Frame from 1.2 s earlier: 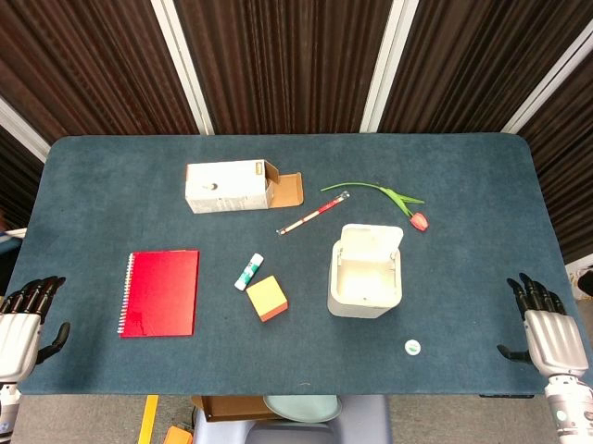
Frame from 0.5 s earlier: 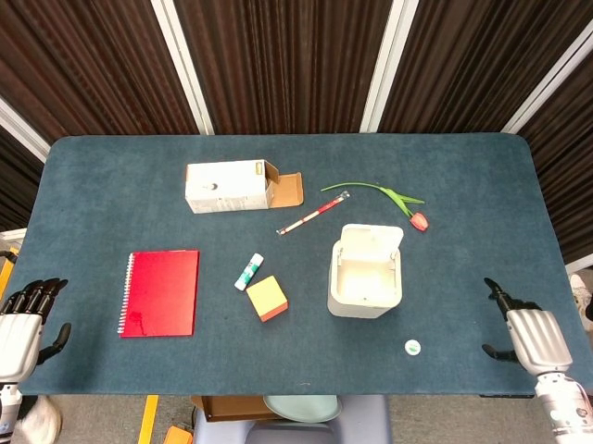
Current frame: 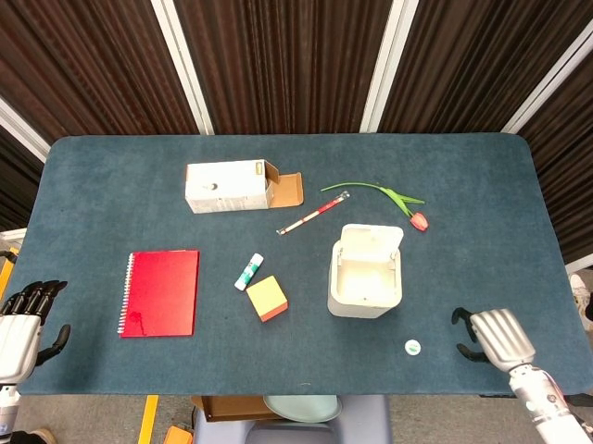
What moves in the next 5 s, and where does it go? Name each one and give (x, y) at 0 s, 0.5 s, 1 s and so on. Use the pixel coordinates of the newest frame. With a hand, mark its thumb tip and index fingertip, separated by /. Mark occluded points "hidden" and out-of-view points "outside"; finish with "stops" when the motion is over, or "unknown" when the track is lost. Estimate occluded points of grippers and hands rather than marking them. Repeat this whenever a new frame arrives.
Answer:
white bottle cap with green logo: (412, 347) (412, 347) (412, 347) (412, 347) (413, 345) (414, 325) (411, 298) (389, 274) (365, 273) hidden hidden
right robot hand: (458, 345)/(454, 321) (427, 352)/(418, 323) (415, 360)/(405, 334) (413, 358)/(404, 336) (412, 355)/(408, 336) (412, 334)/(410, 315) (408, 308)/(408, 287) (392, 284)/(390, 261) (405, 285)/(400, 250) (474, 300)/(481, 253) (528, 319)/(554, 254)

